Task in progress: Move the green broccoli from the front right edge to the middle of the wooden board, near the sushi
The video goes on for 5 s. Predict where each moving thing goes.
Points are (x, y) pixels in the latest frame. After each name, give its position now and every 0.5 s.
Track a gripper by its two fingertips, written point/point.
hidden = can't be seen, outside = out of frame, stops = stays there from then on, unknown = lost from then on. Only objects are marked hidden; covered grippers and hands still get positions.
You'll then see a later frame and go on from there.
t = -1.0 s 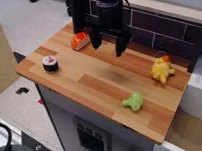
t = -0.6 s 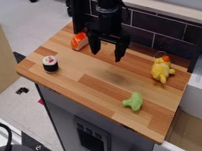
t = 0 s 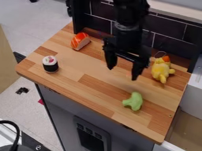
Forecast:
green toy broccoli: (134, 102) (134, 102) (134, 102) (134, 102) (134, 102) (133, 99) (138, 89) (124, 66) (111, 62) (98, 58) (96, 61)
black robot gripper: (110, 69)/(134, 80) (119, 83)/(142, 96) (123, 94)/(146, 108) (125, 98)/(146, 111) (126, 101)/(145, 115) (126, 100)/(143, 109) (129, 90)/(147, 98) (116, 68)/(134, 74) (104, 64)/(120, 70) (91, 61)/(107, 66) (88, 64)/(106, 69)

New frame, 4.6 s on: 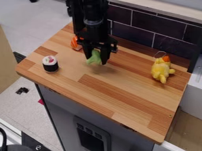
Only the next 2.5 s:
green toy broccoli: (95, 58) (96, 62) (97, 65) stops
black robot gripper: (89, 60)/(104, 65) (88, 65)/(106, 70) (88, 64)/(108, 68) (88, 54)/(110, 58) (85, 44)/(107, 49) (92, 44)/(115, 52)

